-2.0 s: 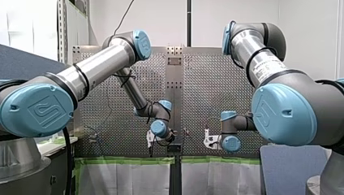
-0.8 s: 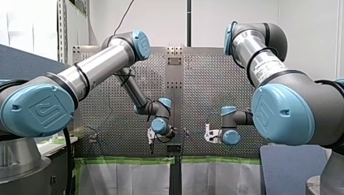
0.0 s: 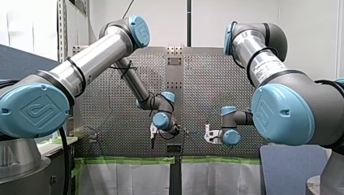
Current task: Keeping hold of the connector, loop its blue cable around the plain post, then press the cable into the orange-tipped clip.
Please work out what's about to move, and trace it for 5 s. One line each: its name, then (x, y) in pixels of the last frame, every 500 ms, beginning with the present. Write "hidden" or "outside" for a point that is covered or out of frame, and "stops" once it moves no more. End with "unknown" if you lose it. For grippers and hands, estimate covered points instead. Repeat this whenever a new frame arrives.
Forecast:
robot's left gripper: (177, 131) (181, 131) (184, 138) (186, 138) (186, 138) (185, 137) (184, 138) (180, 139) (179, 140) (179, 142) (177, 137)
robot's right gripper: (219, 136) (219, 136) (219, 136) (219, 136) (219, 136) (219, 136) (219, 137) (219, 136) (219, 137) (220, 145) (217, 148)

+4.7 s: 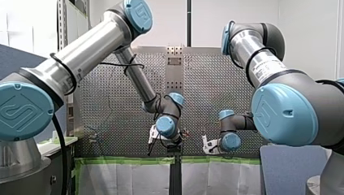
robot's left gripper: (179, 139) (176, 138) (177, 138) (176, 138) (174, 129) (178, 106) (172, 108) (170, 117) (166, 112) (161, 120) (162, 130)
robot's right gripper: (219, 148) (217, 145) (218, 139) (216, 142) (214, 141) (208, 140) stops

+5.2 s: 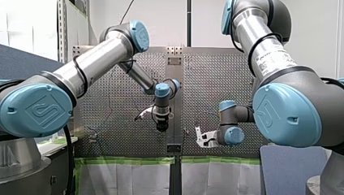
blue cable with connector: (150, 137) (150, 137) (150, 137) (150, 138) (150, 139) (150, 139) (151, 139) (153, 138) (155, 137) stops
robot's left gripper: (163, 133) (167, 131) (166, 138) (164, 152) (163, 156) (163, 156) (163, 152) (166, 142) (170, 143) (172, 147) (175, 139)
robot's right gripper: (208, 139) (208, 139) (208, 139) (208, 139) (209, 138) (209, 139) (212, 138) (218, 136) (222, 134) (226, 133) (227, 133)

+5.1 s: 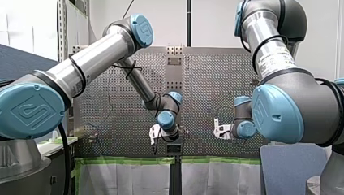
robot's left gripper: (175, 137) (176, 135) (176, 132) (178, 134) (177, 134) (177, 135) (176, 132) (176, 129) (175, 128) (175, 132) (178, 134)
robot's right gripper: (227, 133) (229, 133) (229, 132) (230, 131) (230, 128) (230, 132) (232, 126) (233, 129) (233, 132) stops

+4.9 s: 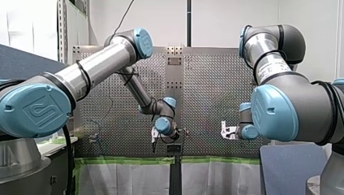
robot's left gripper: (177, 135) (180, 129) (179, 138) (183, 131) (182, 132) (182, 133) (180, 131) (176, 120) (172, 109) (170, 99) (165, 91)
robot's right gripper: (233, 133) (233, 134) (233, 134) (233, 134) (233, 134) (233, 134) (235, 130) (236, 121) (235, 121) (236, 114) (235, 112)

